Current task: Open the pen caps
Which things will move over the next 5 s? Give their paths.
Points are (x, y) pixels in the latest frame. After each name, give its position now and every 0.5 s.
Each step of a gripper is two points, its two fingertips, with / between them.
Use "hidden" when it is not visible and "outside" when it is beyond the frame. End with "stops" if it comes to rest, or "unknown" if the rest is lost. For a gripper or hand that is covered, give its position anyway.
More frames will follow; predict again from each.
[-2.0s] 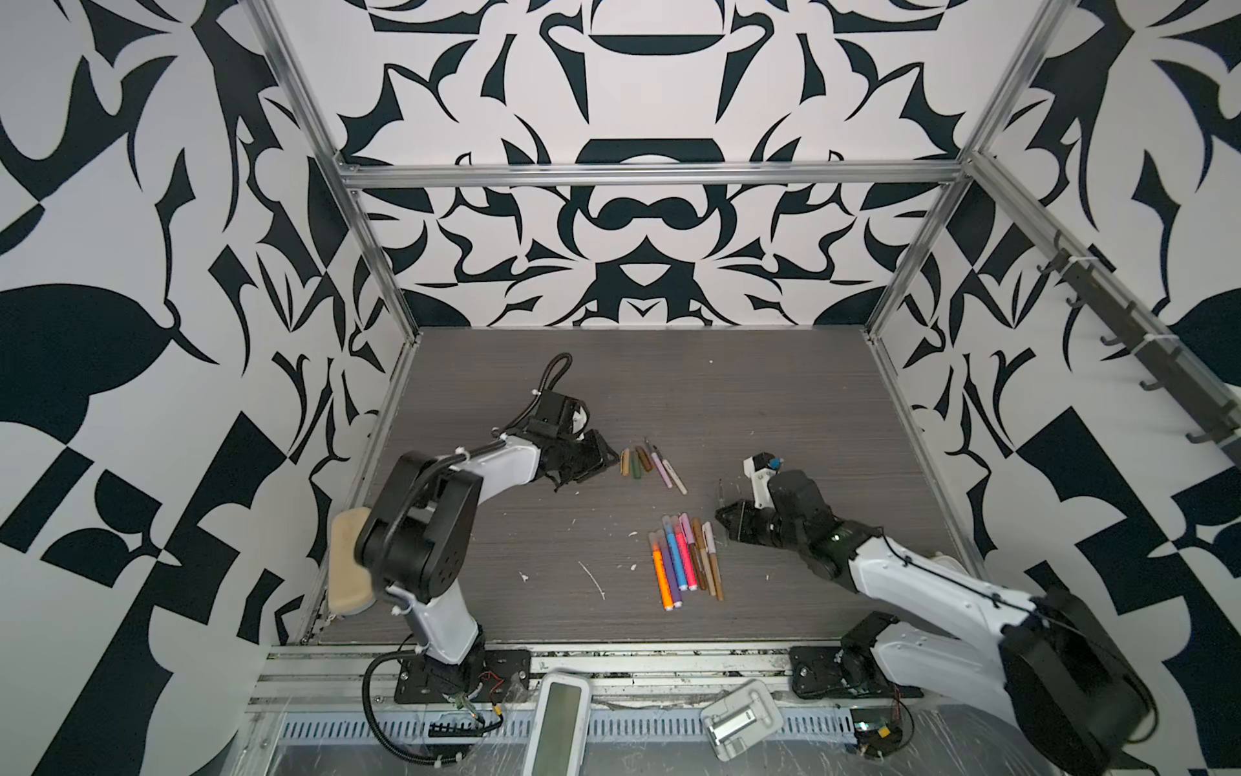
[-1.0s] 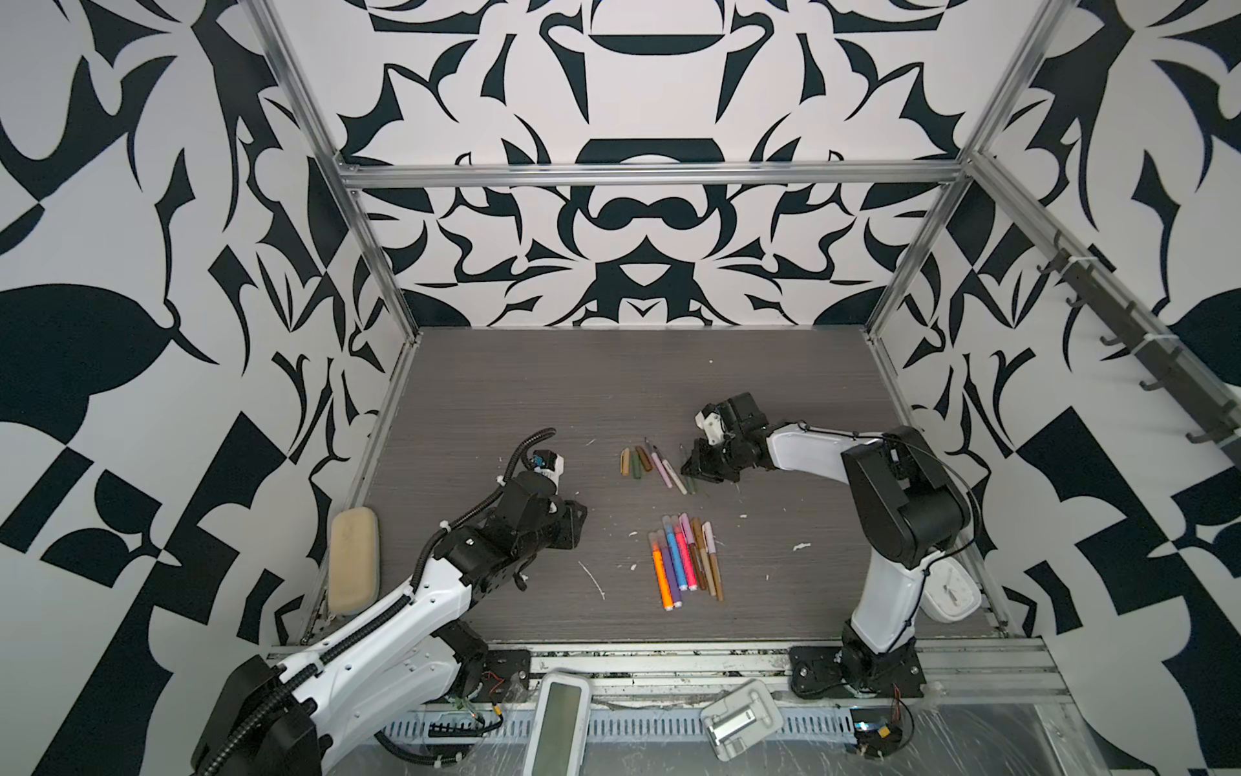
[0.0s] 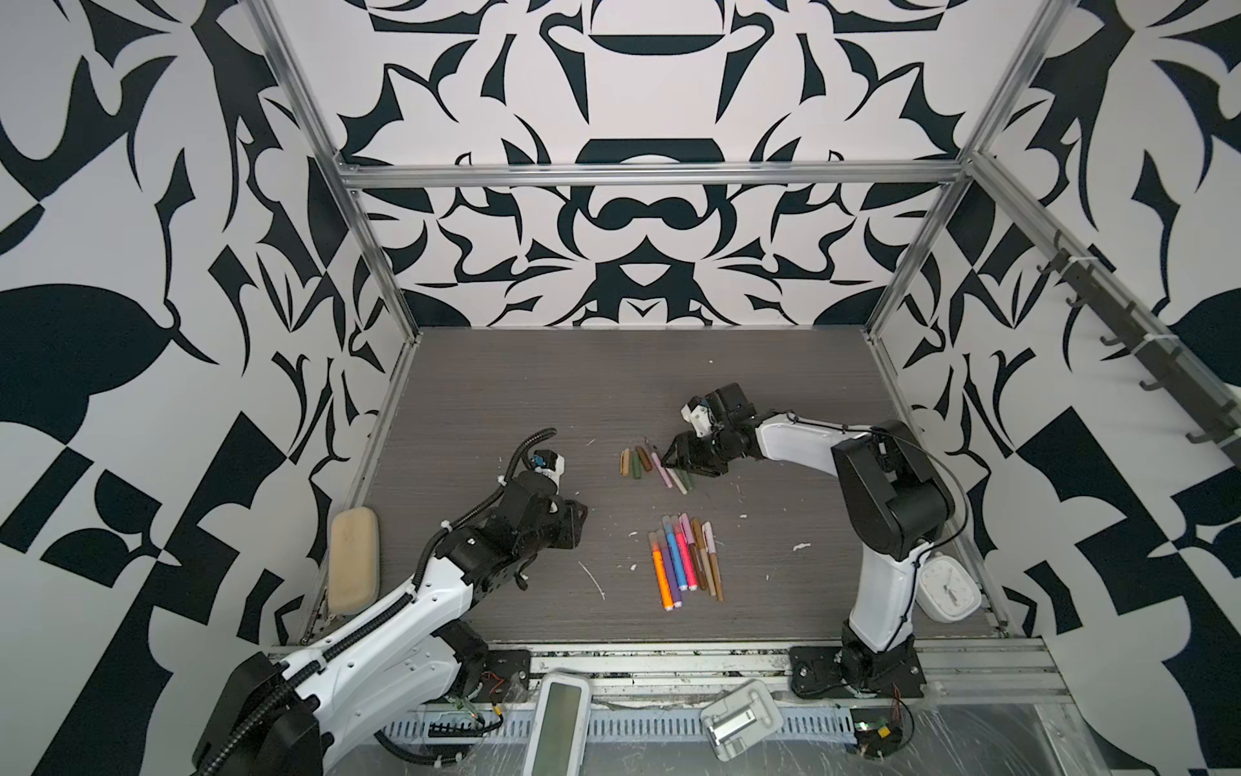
robot's right gripper: (661, 465)/(680, 469) (655, 470)/(680, 471) (651, 478)/(680, 473) (645, 477)/(675, 470) (646, 476)/(676, 469) (662, 479)/(693, 473) (694, 541)/(710, 542) (737, 571)/(743, 574) (724, 579)/(733, 580) (710, 576)/(720, 575) (713, 579)/(723, 578)

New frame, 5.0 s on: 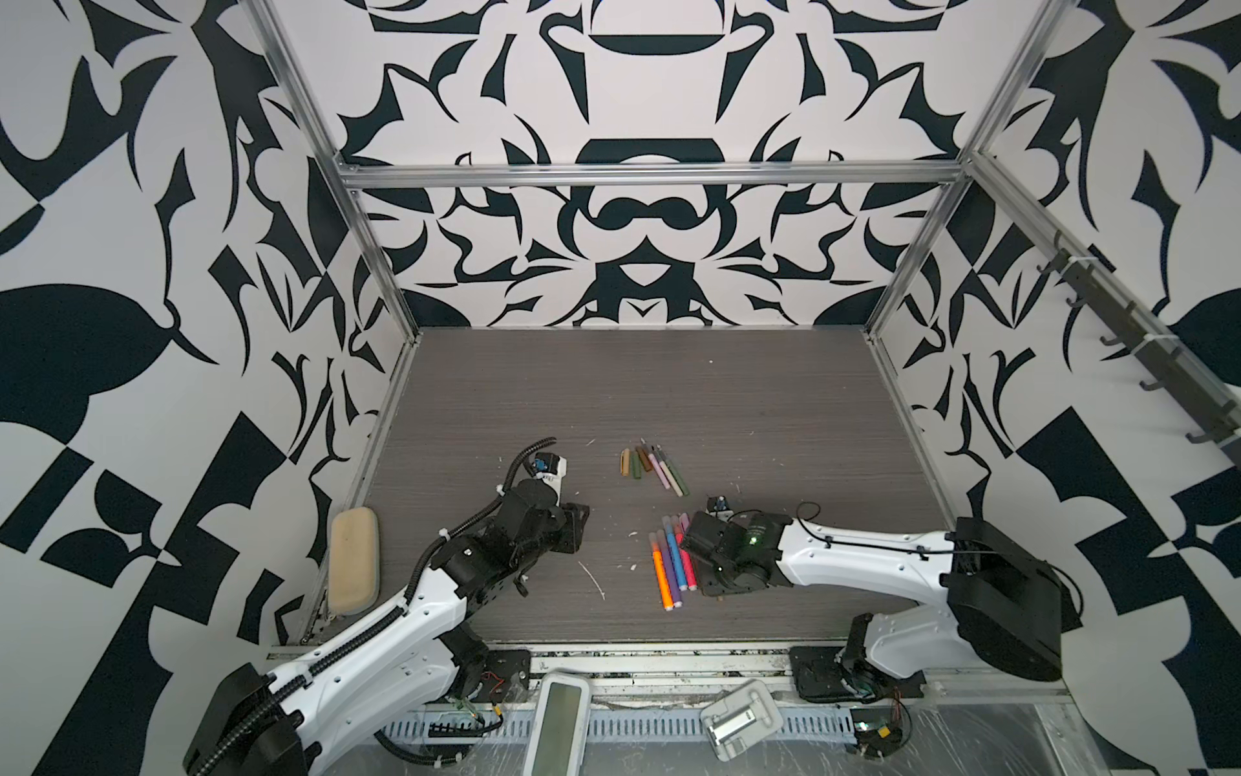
pale pink pen cap: hidden hidden hidden (649, 510) (642, 522) (641, 524) (638, 527) (634, 525) (631, 522) (654, 524) (677, 530)
tan pen body: hidden (712, 563) hidden (654, 539) (648, 550) (647, 553) (645, 555) (640, 555) (637, 551) (659, 553) (685, 557)
robot's left gripper: (569, 508)/(589, 510) (570, 508)/(589, 510) (569, 509)/(589, 510) (607, 517)/(627, 514) (629, 507)/(646, 502) (630, 512)/(645, 506) (644, 508)/(647, 507) (640, 515)/(643, 514) (628, 503)/(633, 501) (656, 511)/(660, 509) (680, 516)/(685, 515)
robot's right gripper: (713, 579)/(723, 578) (709, 576)/(715, 575) (718, 567)/(722, 567) (654, 554)/(658, 554) (649, 559)/(653, 558) (648, 551)/(652, 550) (644, 557)/(659, 553) (672, 554)/(691, 548) stops

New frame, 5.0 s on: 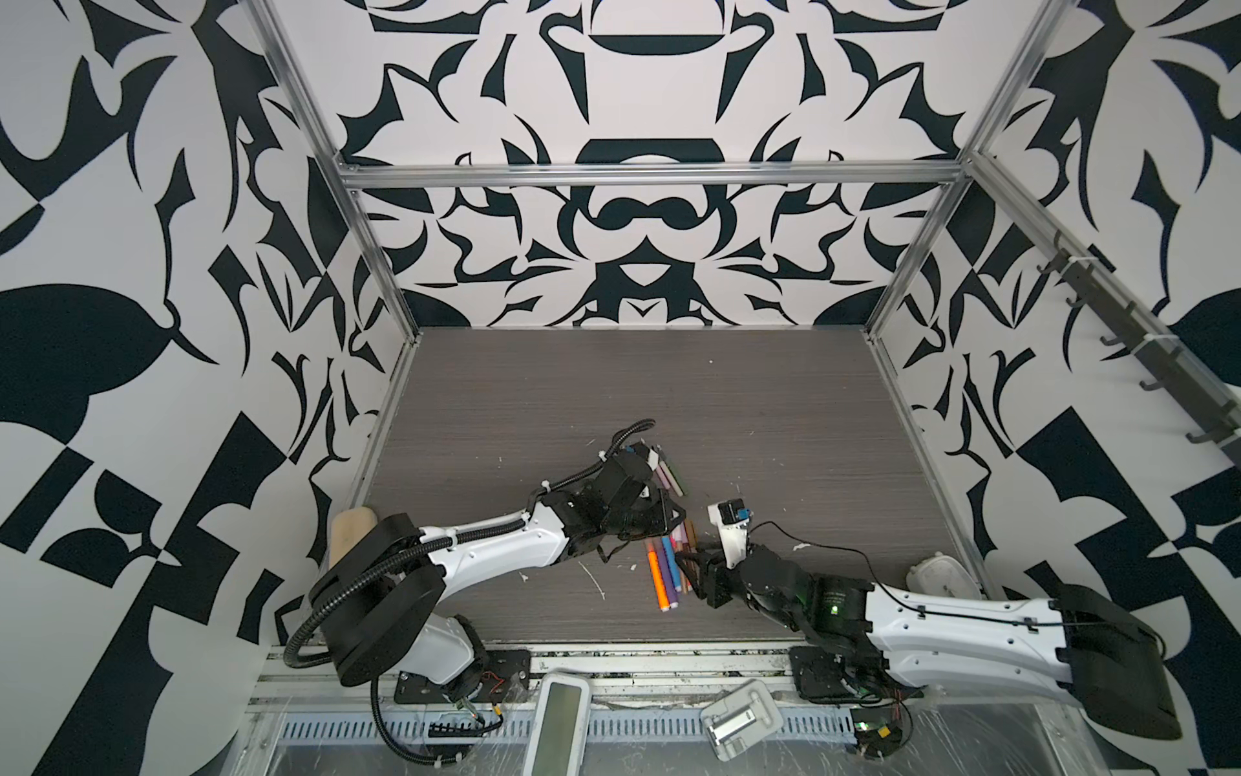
pale pink pen cap: (677, 530) (677, 526) (677, 519) (639, 474) (574, 418) (582, 449) (598, 460) (617, 465) stops
tan pen body: (685, 557) (685, 555) (684, 548) (686, 539) (698, 541) (702, 540) (713, 539) (723, 537) stops
robot's left gripper: (680, 516)/(685, 515) (680, 511)/(685, 510) (683, 508)/(687, 507) (607, 390)/(612, 389) (573, 421)/(576, 418) (583, 443)/(586, 440) (595, 454)/(598, 451) (614, 458)/(622, 452) (614, 457)/(625, 450) (637, 437)/(657, 435) (614, 458)/(642, 461)
robot's right gripper: (676, 558)/(695, 549) (674, 553)/(690, 548) (675, 551)/(677, 550) (670, 539)/(673, 538) (690, 554)/(693, 553) (692, 553)/(695, 553) (703, 552)/(706, 551) (710, 550)/(714, 549) stops

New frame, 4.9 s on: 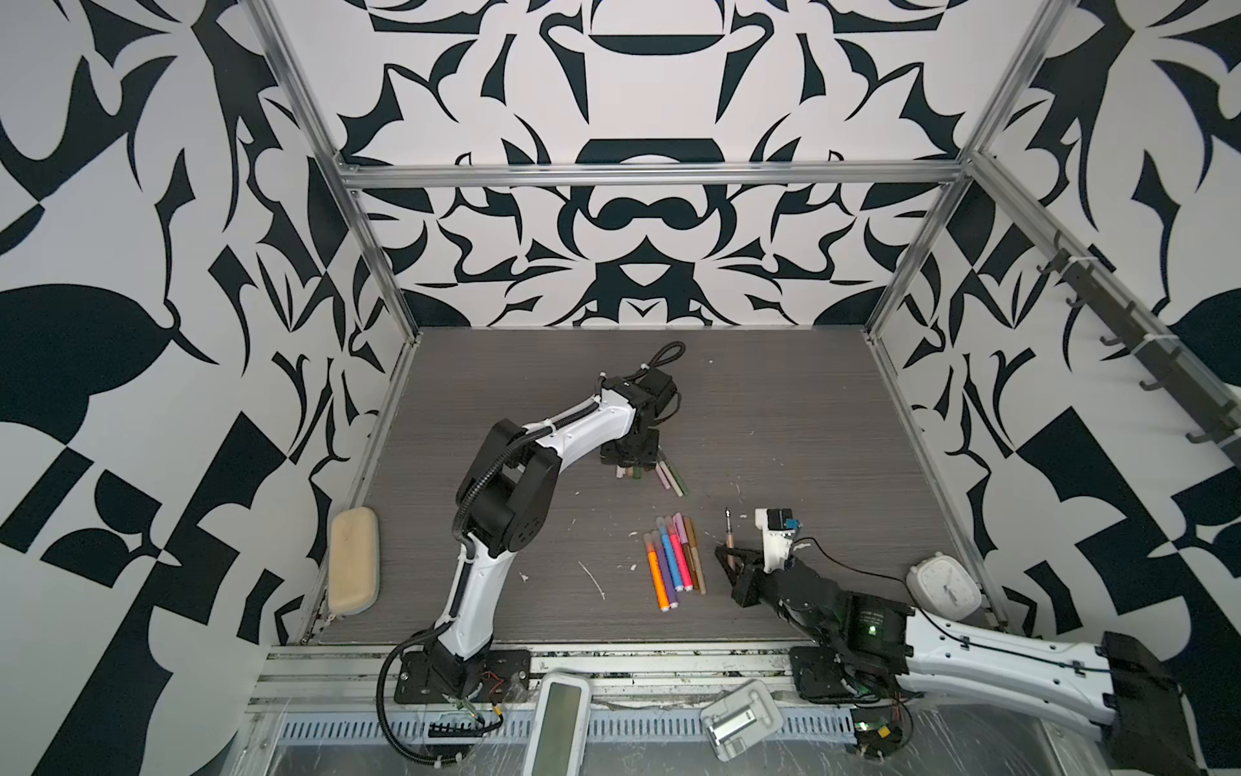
pale pink pen cap: (620, 466) (620, 466) (620, 466) (620, 466) (611, 466) (598, 464) (586, 464) stops
tan pen body: (731, 539) (733, 539) (734, 541) (735, 541) (735, 543) (735, 543) (735, 543) (735, 543) (740, 534) (737, 479) (701, 467)
ochre pen cap: (628, 462) (628, 462) (628, 462) (628, 462) (619, 462) (606, 462) (595, 462) stops
green pen cap: (636, 464) (636, 464) (636, 464) (636, 464) (626, 464) (613, 464) (601, 464) stops
brown pen cap: hidden (644, 458) (644, 458) (644, 458) hidden hidden hidden (609, 458) stops
robot's left gripper: (617, 459)/(644, 462) (613, 455)/(646, 458) (615, 459)/(648, 462) (614, 460)/(646, 463) (605, 462)/(638, 465) (589, 464)/(622, 465) (578, 464)/(610, 462) (580, 465)/(615, 462) (579, 450)/(614, 443) (547, 514)/(579, 510) (545, 510)/(578, 509)
robot's right gripper: (717, 551)/(719, 551) (718, 551)/(720, 550) (719, 551)/(722, 550) (720, 551)/(723, 551) (721, 552)/(724, 552) (721, 555)/(724, 555) (721, 556)/(724, 555) (721, 556)/(724, 555) (727, 548)/(730, 548) (725, 482)/(729, 483) (692, 481)/(694, 481)

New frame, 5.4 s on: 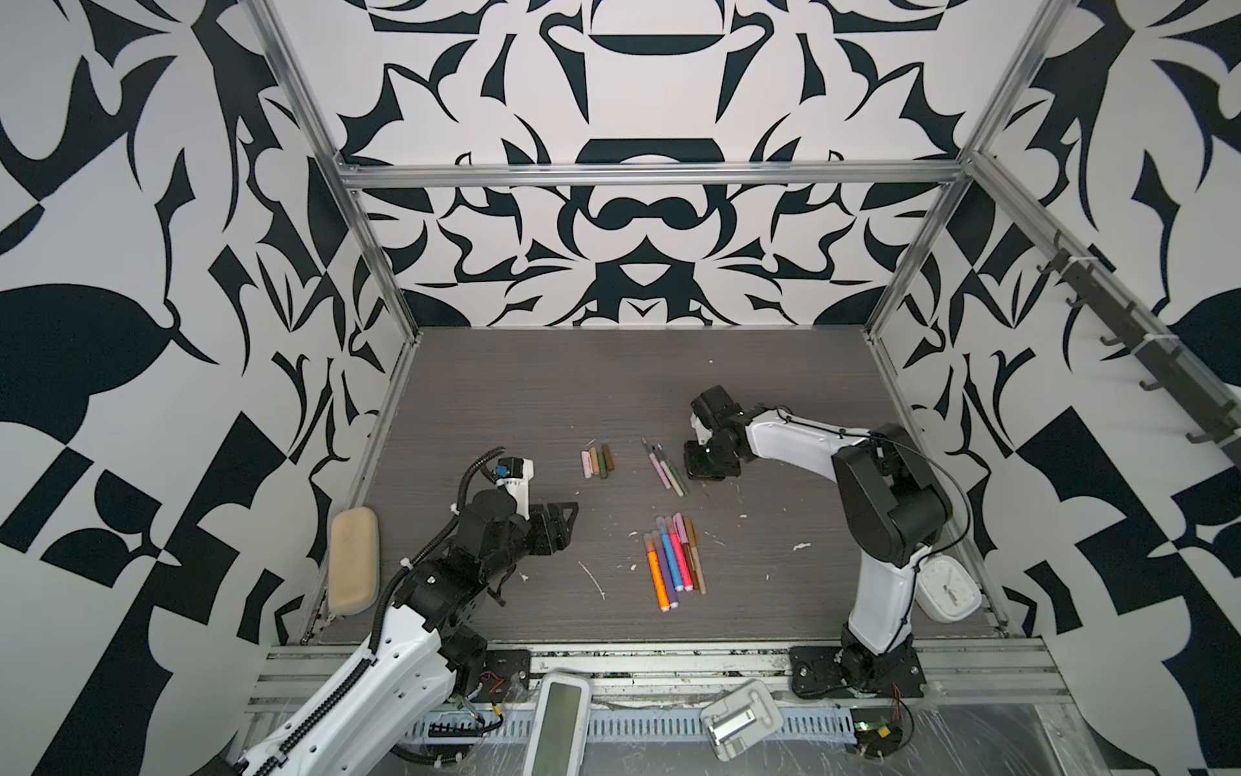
green pen body: (671, 468) (671, 468) (657, 471) (642, 474) (643, 473) (651, 470) (669, 468) (683, 466) (687, 463) stops
cream pen body: (667, 471) (667, 471) (650, 475) (633, 480) (634, 478) (644, 474) (661, 469) (677, 466) (683, 463) stops
pink pen body: (659, 466) (659, 466) (644, 469) (625, 473) (627, 472) (638, 468) (655, 464) (671, 462) (683, 459) stops
robot's right gripper: (692, 474)/(696, 474) (684, 469)/(705, 468) (649, 471)/(683, 460) (627, 469)/(660, 455) (623, 482)/(651, 468) (634, 476)/(655, 468) (646, 473)/(678, 461) (664, 466)/(698, 457) (679, 463)/(699, 462) stops

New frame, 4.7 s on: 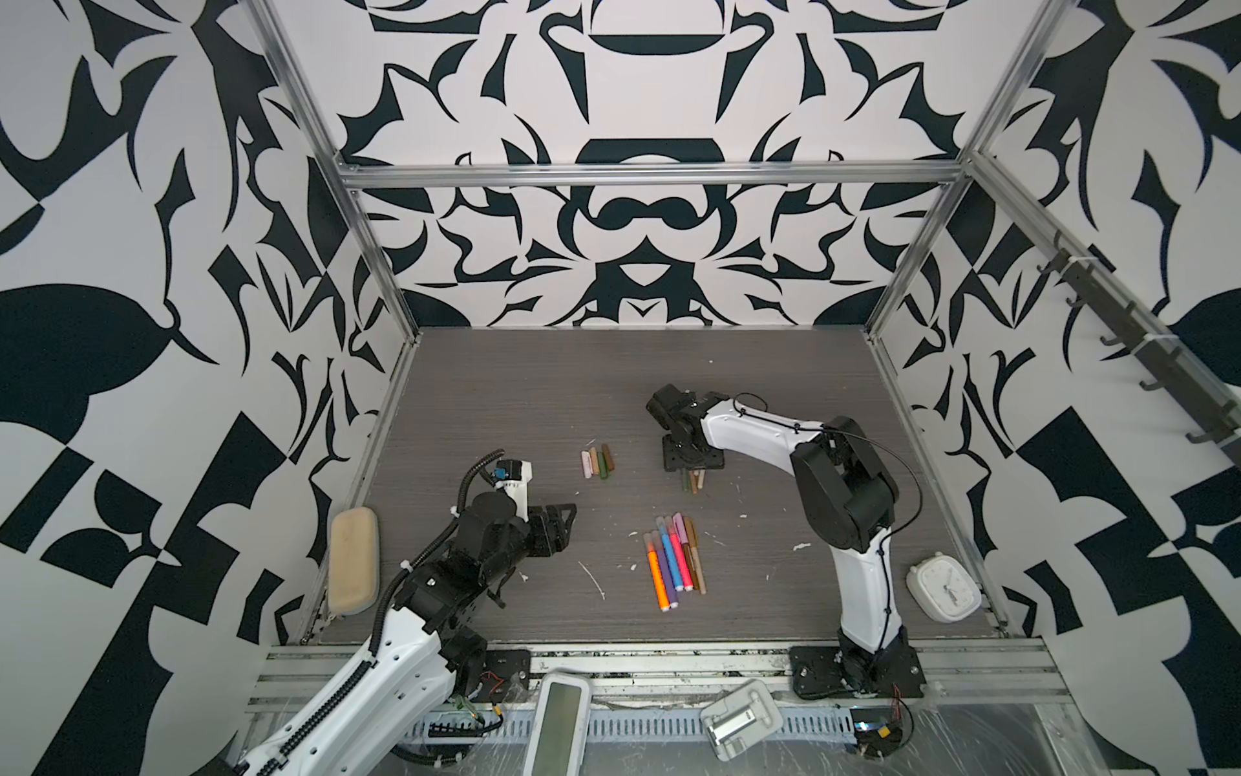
robot's right gripper: (676, 463)/(708, 460) (680, 460)/(705, 460) (682, 459)/(706, 459) (680, 459)/(710, 459) (681, 459)/(707, 458) (681, 466)/(718, 463) (711, 595)/(729, 588) (703, 593)/(719, 590) (702, 580)/(714, 579) (707, 573)/(721, 572) (701, 569)/(715, 568)

